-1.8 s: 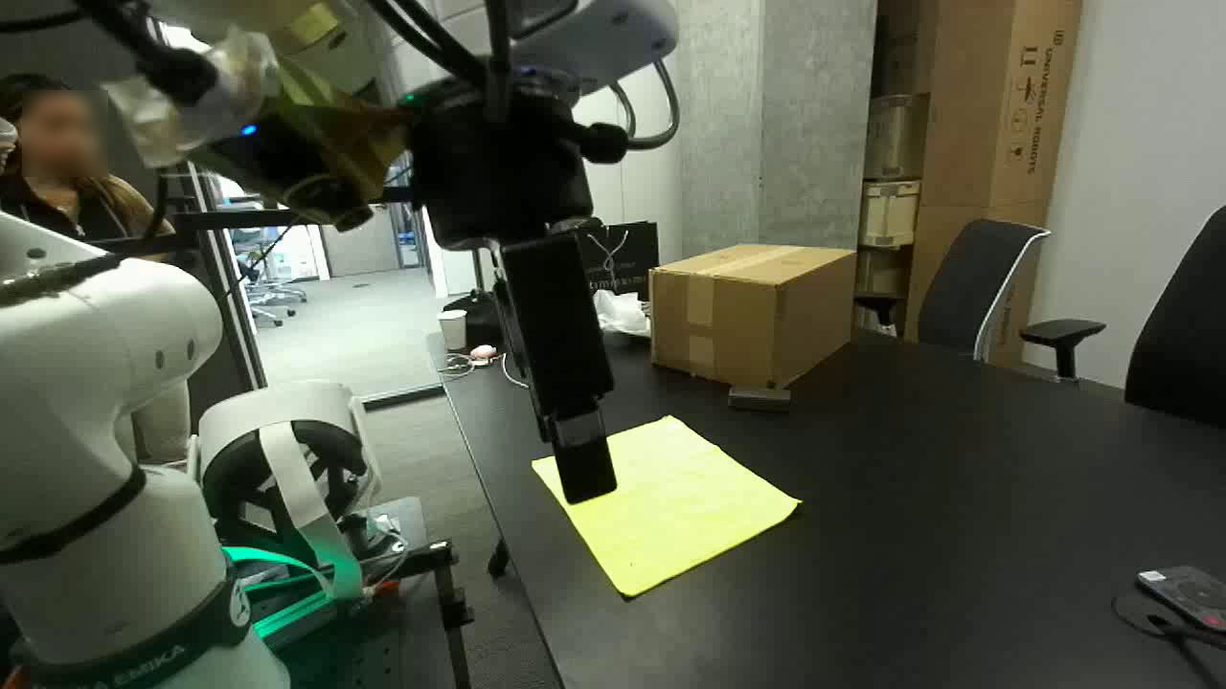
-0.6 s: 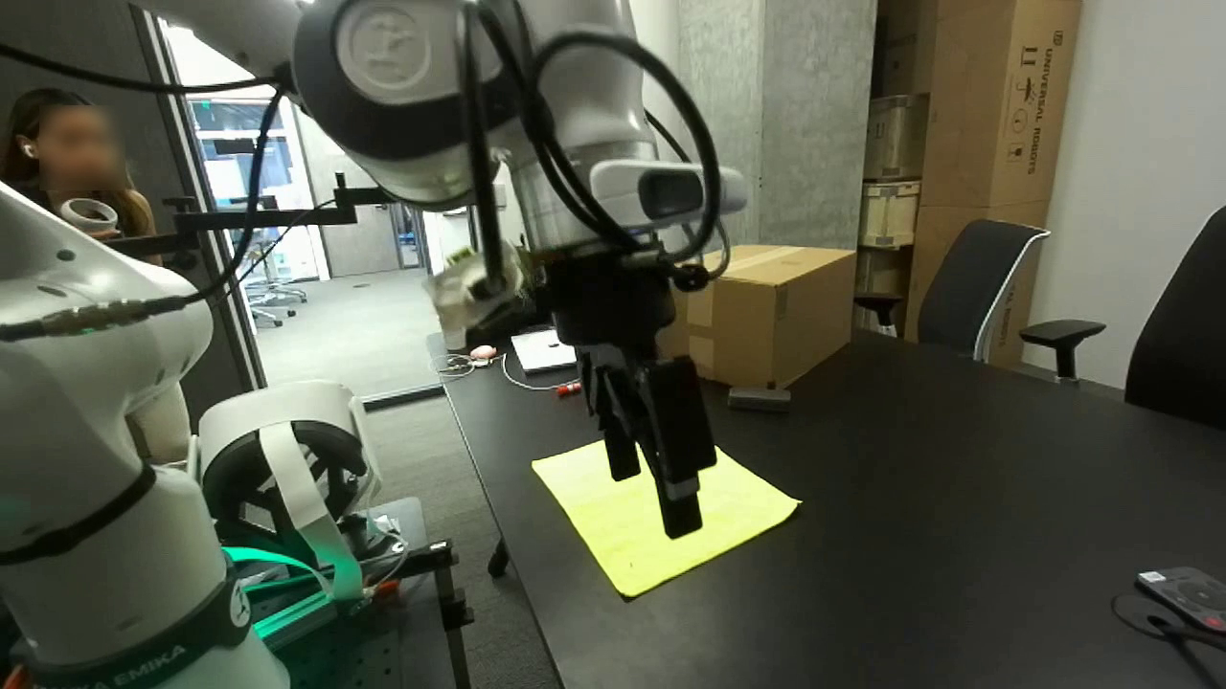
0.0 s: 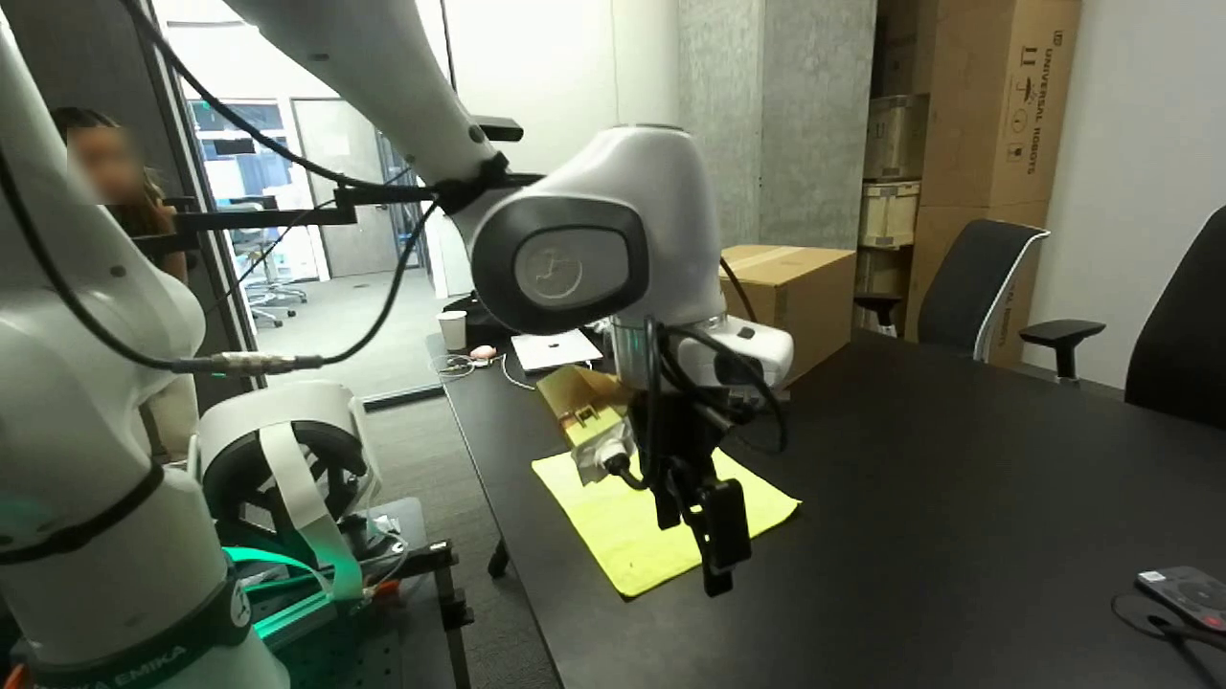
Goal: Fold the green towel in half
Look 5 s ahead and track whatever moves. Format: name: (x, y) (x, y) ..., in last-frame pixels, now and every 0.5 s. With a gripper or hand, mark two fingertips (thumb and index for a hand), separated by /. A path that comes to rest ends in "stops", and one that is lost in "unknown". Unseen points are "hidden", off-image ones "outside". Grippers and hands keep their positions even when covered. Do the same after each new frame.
gripper: (720, 589)/(672, 530) (708, 589)/(680, 532) (705, 602)/(686, 543) (691, 609)/(673, 552) (680, 626)/(664, 568) (677, 627)/(661, 569) (665, 607)/(649, 552) (653, 597)/(637, 542) (650, 594)/(632, 540) (642, 586)/(622, 535) (631, 580)/(612, 535)

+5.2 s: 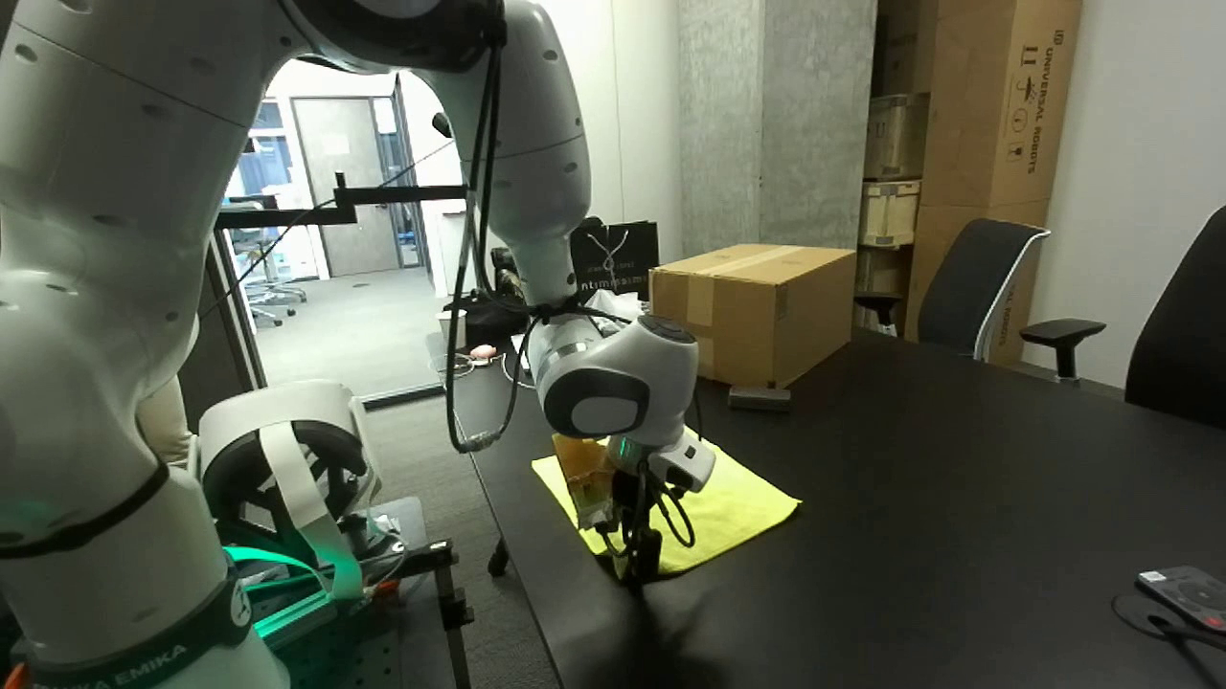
gripper: (630, 580)/(610, 534) (623, 566)/(602, 522) (622, 565)/(602, 522) (629, 579)/(614, 545) (640, 577)/(631, 555) (650, 578)/(647, 570) (670, 576)/(668, 572) (691, 554)/(689, 552) (682, 541)/(680, 540) (646, 512)/(644, 512) (608, 487)/(606, 488)

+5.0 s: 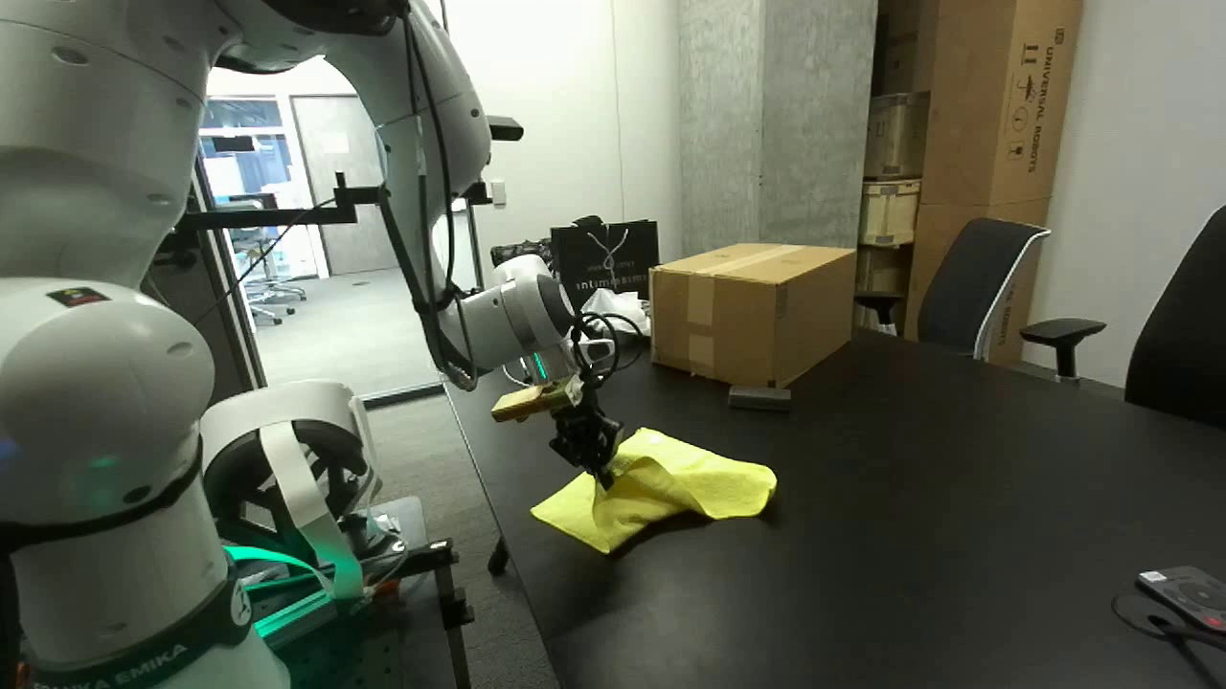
yellow-green towel: (649, 488) (630, 484) (611, 480) stops
human hand on the left: outside outside outside outside outside (195, 251)/(213, 256) (209, 255)/(228, 263) (217, 261)/(235, 270) (218, 269)/(233, 276) (216, 275)/(231, 282) (215, 280)/(230, 287)
gripper: (608, 487)/(606, 488) (578, 471)/(576, 471) (550, 461)/(547, 461) (554, 467)/(527, 472) (591, 450)/(540, 460) (686, 460)/(630, 466) (733, 480)/(677, 468) (714, 466)/(671, 448) (703, 476)/(663, 456) (700, 491)/(661, 469) (711, 502)/(670, 481)

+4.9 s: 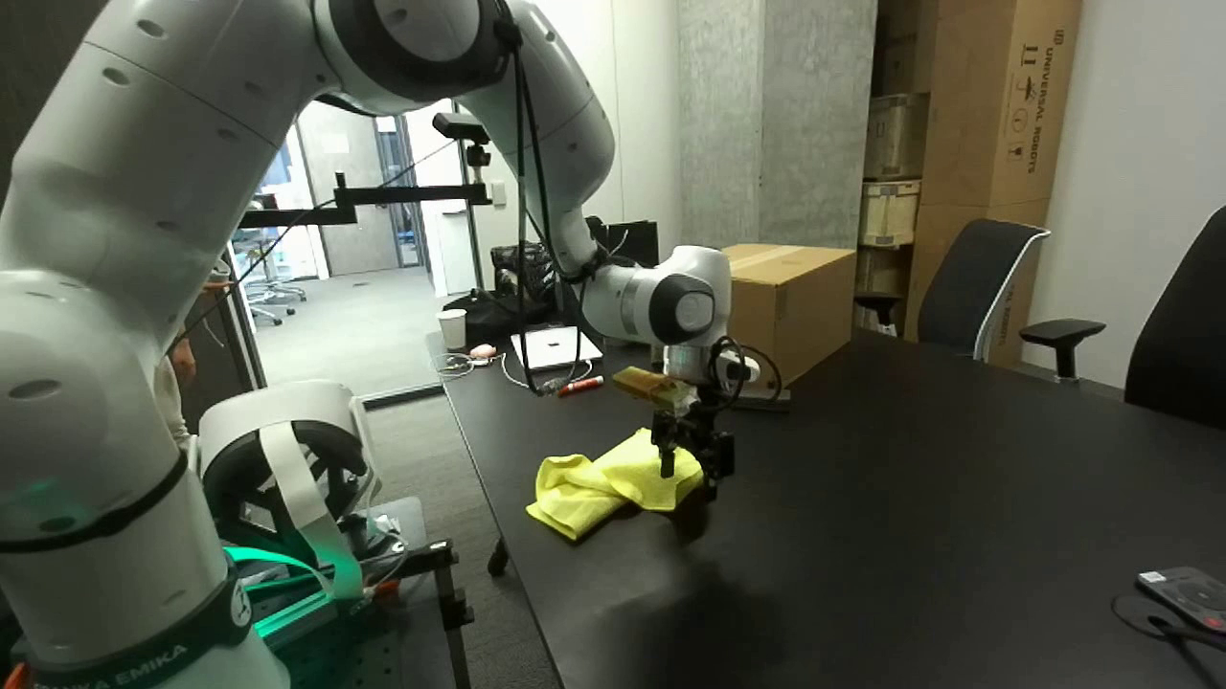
human hand on the left: (215, 279)/(230, 287) (214, 282)/(229, 289) (213, 283)/(226, 291) outside outside outside (251, 235)/(270, 239) (255, 237)/(274, 241) outside outside outside
human hand on the right: (180, 375)/(186, 387) (180, 375)/(186, 387) (179, 375)/(186, 386) (181, 373)/(189, 384) (184, 371)/(192, 382) (187, 368)/(194, 379) (190, 365)/(196, 376) (192, 364)/(200, 375) (193, 362)/(201, 373) stops
gripper: (709, 501)/(669, 479) (714, 506)/(675, 485) (708, 511)/(690, 501) (702, 506)/(699, 504) (705, 487)/(703, 486) (674, 434)/(672, 434) (628, 410)/(626, 410) (628, 386)/(627, 386) (648, 395)/(637, 395) (671, 389)/(637, 390) (721, 397)/(674, 401)

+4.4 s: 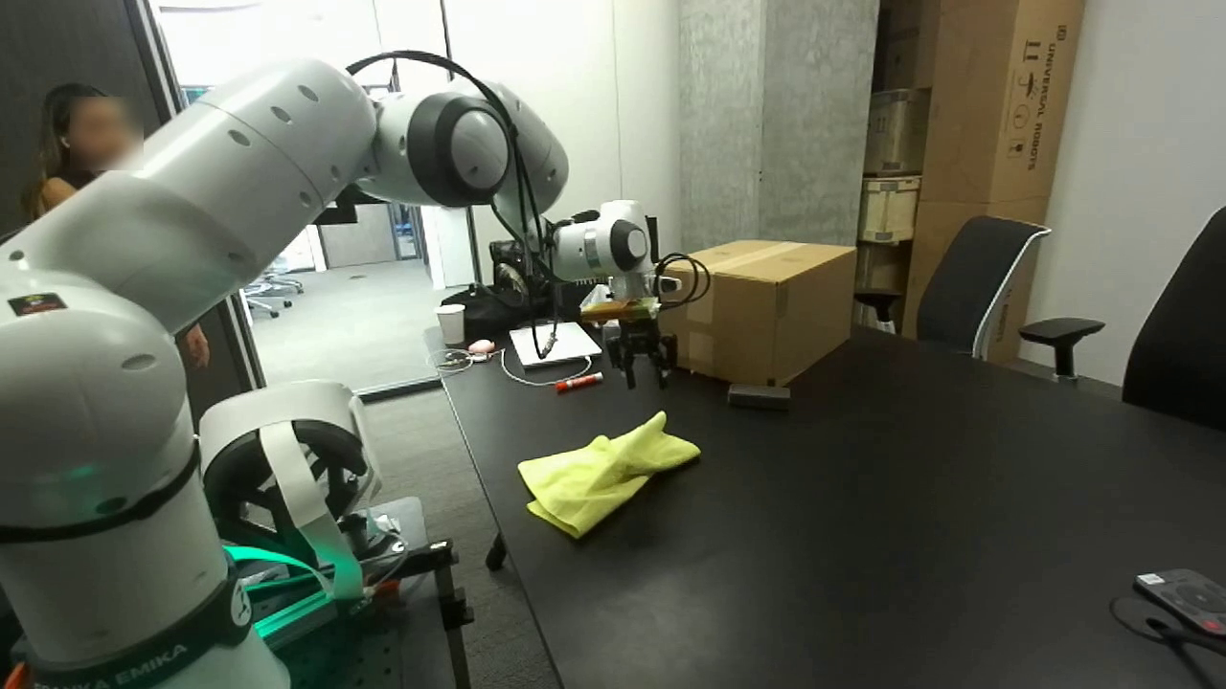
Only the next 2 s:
gripper: (664, 389)/(635, 390) (711, 395)/(666, 398) (746, 418)/(695, 423) (713, 450)/(666, 449) (653, 448)/(617, 442)

